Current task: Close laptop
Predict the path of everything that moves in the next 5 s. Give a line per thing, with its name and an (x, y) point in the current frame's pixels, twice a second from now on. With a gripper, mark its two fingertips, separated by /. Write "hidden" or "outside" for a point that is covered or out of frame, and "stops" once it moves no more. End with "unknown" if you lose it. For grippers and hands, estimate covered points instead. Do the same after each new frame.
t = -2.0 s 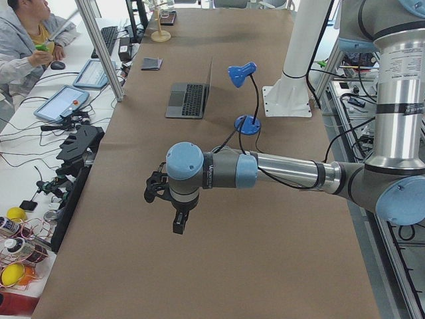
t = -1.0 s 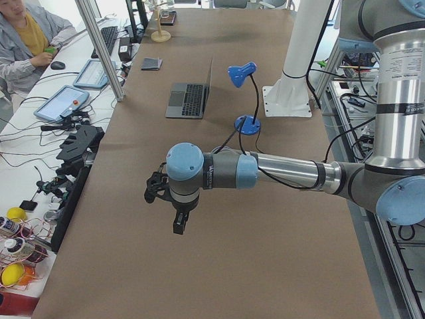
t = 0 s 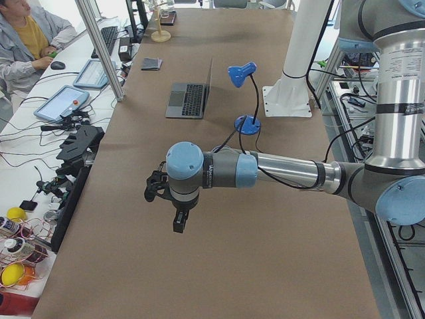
left gripper: (178, 233)/(179, 231) (183, 196)/(184, 194) (188, 158)/(188, 156) (192, 143)/(192, 141) (201, 124)/(201, 122) (210, 104)/(211, 103) (216, 94)/(216, 92) (213, 93)/(214, 92) (210, 94)/(210, 93) (206, 95)/(207, 94) (194, 98)/(194, 97)
right gripper: outside outside (205, 20)/(206, 19) (207, 24)/(208, 23) (212, 35)/(213, 34) (218, 45)/(218, 44) (220, 51)/(221, 50) (216, 54)/(217, 53) (210, 57)/(211, 56) (205, 60)/(205, 59) (195, 66)/(196, 65)

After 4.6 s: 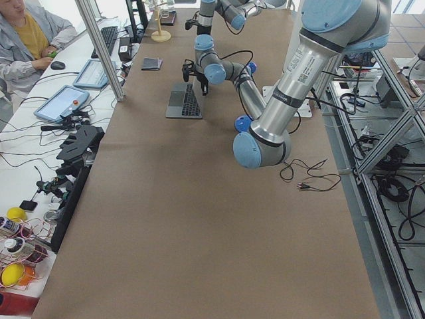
left gripper: (205, 95)/(206, 94) (190, 100)/(191, 98) (177, 104)/(177, 103) (170, 108)/(171, 107) (167, 109)/(168, 107) (168, 106)/(169, 105) (169, 110)/(170, 109) (171, 139)/(172, 137) (176, 181)/(177, 179) (181, 225)/(182, 223) (181, 228)/(182, 226)
right gripper: (203, 61)/(204, 60) (192, 68)/(193, 67) (182, 75)/(183, 73) (177, 80)/(177, 79) (174, 75)/(175, 74) (175, 61)/(176, 59) (177, 46)/(178, 44) (185, 30)/(185, 28) (195, 19)/(196, 18) (205, 11)/(206, 10) (206, 10)/(207, 9)

